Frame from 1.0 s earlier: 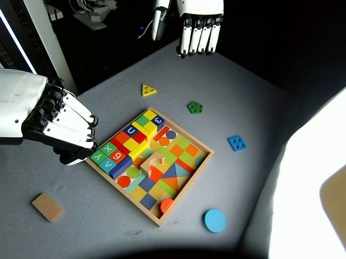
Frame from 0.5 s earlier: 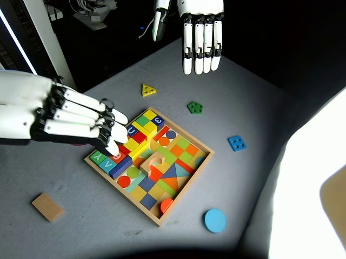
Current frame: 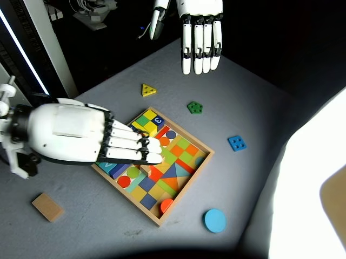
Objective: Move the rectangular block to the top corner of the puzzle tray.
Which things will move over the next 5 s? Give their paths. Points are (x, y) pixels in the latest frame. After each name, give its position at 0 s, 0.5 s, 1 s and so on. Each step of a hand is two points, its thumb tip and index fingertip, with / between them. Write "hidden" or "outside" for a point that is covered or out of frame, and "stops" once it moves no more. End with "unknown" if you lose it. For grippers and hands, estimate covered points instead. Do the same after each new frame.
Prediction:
wooden rectangular arch block: (152, 163) hidden hidden hidden hidden hidden hidden (154, 183) (157, 190) (160, 198) (162, 203)
left robot hand: (115, 120)/(158, 142) (123, 123)/(158, 146) (130, 125)/(158, 150) (138, 128)/(158, 154) (137, 128)/(156, 154) (137, 131)/(154, 155) (136, 134)/(153, 160) (135, 146)/(152, 175) (139, 154)/(155, 186) (144, 162)/(159, 196) (145, 162)/(162, 200)
right robot hand: (153, 39)/(186, 73) (154, 38)/(188, 73) (155, 38)/(189, 73) (156, 38)/(191, 73) stops

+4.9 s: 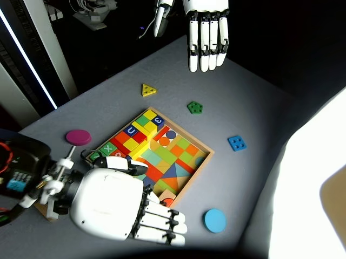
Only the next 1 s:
left robot hand: (147, 168)/(162, 205) (138, 138)/(161, 184) (119, 108)/(145, 158)

